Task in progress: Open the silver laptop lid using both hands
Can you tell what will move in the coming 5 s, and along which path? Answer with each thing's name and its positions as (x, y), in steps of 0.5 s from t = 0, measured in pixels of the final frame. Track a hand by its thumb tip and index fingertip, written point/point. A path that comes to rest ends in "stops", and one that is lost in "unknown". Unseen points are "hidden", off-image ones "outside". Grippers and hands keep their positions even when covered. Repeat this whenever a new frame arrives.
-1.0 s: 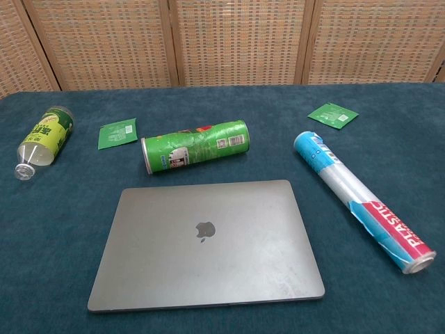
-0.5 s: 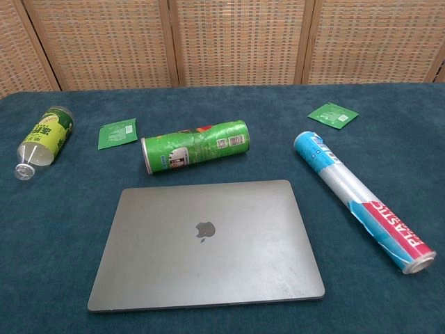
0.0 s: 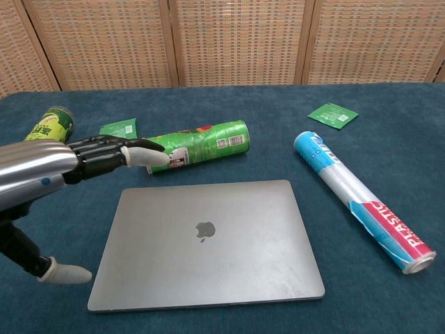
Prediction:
silver laptop: (206, 242) (206, 242) (206, 242) (206, 242) (206, 238) (208, 223) (209, 200) (211, 186) (211, 179) (209, 176) (207, 173)
green chip can: (196, 147) (196, 147) (196, 147) (196, 147) (196, 147) (195, 145) (193, 140) stops
left robot hand: (90, 276)/(168, 160) (182, 311)/(259, 216) (194, 312)/(267, 223) (204, 314)/(273, 228) (206, 305)/(271, 225) (209, 271)/(266, 200) (214, 221)/(265, 152) (219, 181)/(262, 114) (210, 152)/(248, 95) (195, 148)/(232, 92) (185, 141)/(221, 88)
right robot hand: outside outside outside outside outside outside outside outside (364, 193)/(316, 189) (318, 207)/(283, 207) (313, 214)/(288, 221)

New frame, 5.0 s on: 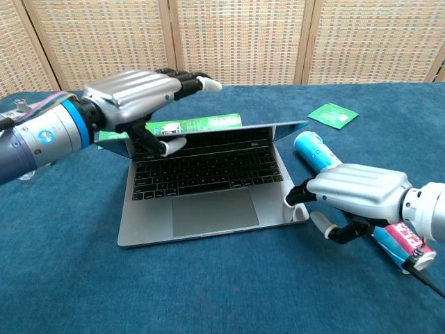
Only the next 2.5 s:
silver laptop: (207, 173) (203, 154) (201, 146) stops
left robot hand: (185, 141)/(221, 88) (153, 97)/(181, 48) (143, 73)/(166, 26) (139, 71)/(159, 27) (135, 52)/(154, 0) (19, 54)/(31, 0)
right robot hand: (313, 214)/(288, 221) (313, 212)/(290, 221) (308, 213)/(286, 222) (309, 213)/(286, 223) (307, 164)/(279, 172) (439, 126)/(405, 52)

